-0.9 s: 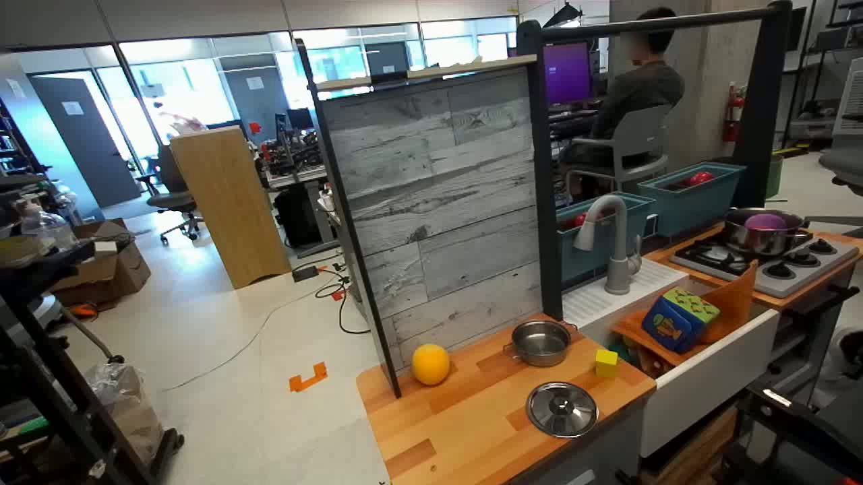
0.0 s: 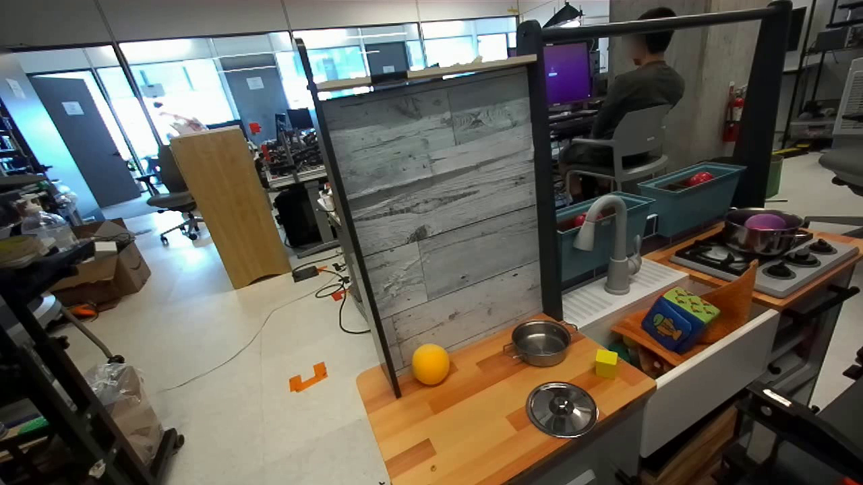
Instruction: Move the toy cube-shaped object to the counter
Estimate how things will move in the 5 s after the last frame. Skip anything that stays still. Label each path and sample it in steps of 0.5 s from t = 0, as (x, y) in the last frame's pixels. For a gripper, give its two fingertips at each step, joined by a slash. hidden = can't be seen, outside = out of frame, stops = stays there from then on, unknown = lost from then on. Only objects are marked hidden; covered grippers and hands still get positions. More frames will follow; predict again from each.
robot gripper: outside outside outside outside outside outside outside (728, 224)/(773, 220) (706, 258)/(751, 252) (682, 296)/(722, 289) (680, 303)/(705, 298)

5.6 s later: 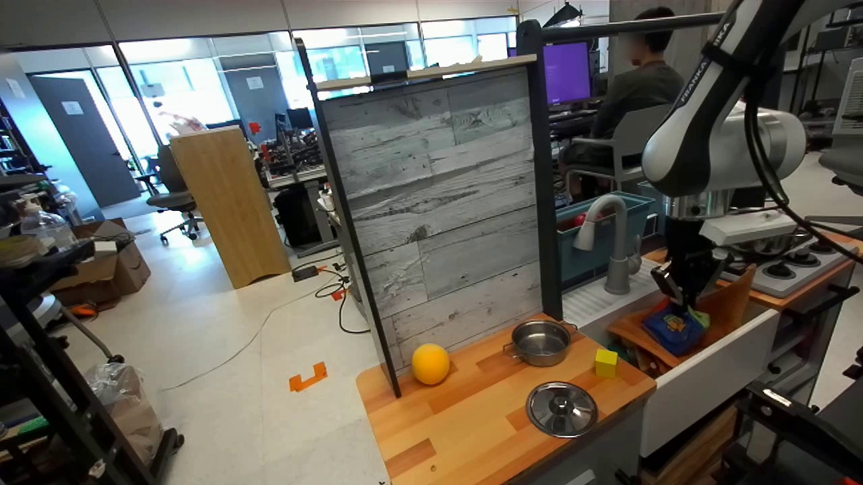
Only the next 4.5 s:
colorful soft toy cube: (677, 326) (664, 303) (651, 281) (639, 274) (626, 303) (586, 331) (541, 333) (505, 342) (471, 377) (440, 410)
robot gripper: (677, 313)/(685, 310) (666, 290)/(674, 288) (656, 268)/(663, 265) (645, 261)/(651, 258) (632, 286)/(637, 282) (597, 315)/(601, 311) (556, 320)/(561, 317) (536, 312)/(546, 315) (533, 306)/(550, 316) (531, 300)/(554, 318)

